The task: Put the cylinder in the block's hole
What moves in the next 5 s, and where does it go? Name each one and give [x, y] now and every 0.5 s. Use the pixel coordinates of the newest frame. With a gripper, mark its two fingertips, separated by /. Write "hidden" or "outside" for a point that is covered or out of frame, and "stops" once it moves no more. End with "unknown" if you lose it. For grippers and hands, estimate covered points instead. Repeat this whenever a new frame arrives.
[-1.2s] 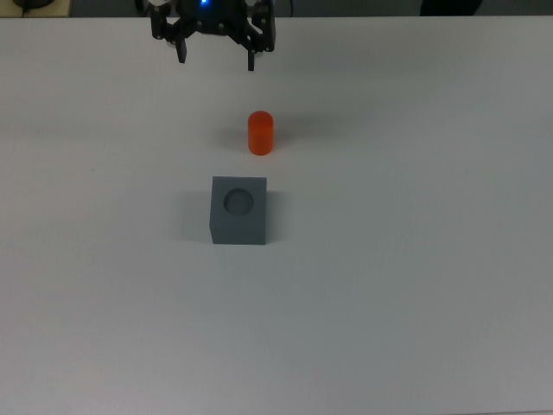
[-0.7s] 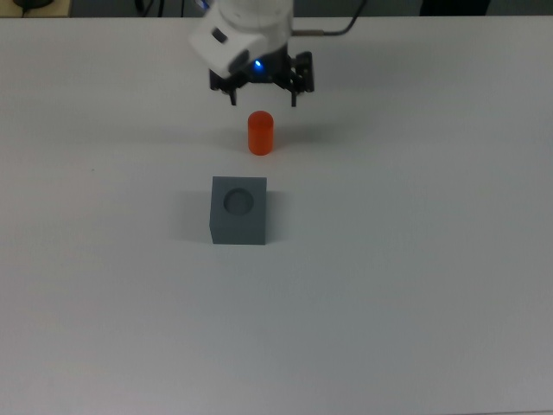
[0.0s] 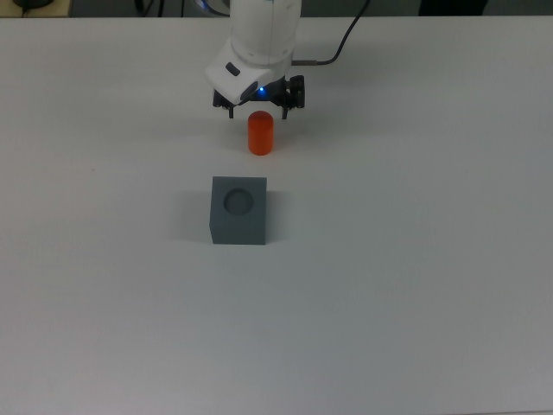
orange cylinder: [260, 133] [256, 133] [254, 139] [246, 159] [240, 179] [240, 186] [239, 192] stops
gripper: [235, 114]/[283, 115] [244, 122]/[271, 123] [241, 128]/[268, 129] [234, 128]/[264, 129] [225, 166]/[256, 167] [226, 171]/[256, 172] [211, 166]/[266, 169] [192, 92]/[253, 101] [172, 61]/[236, 73] [167, 61]/[230, 73] [162, 59]/[225, 71]

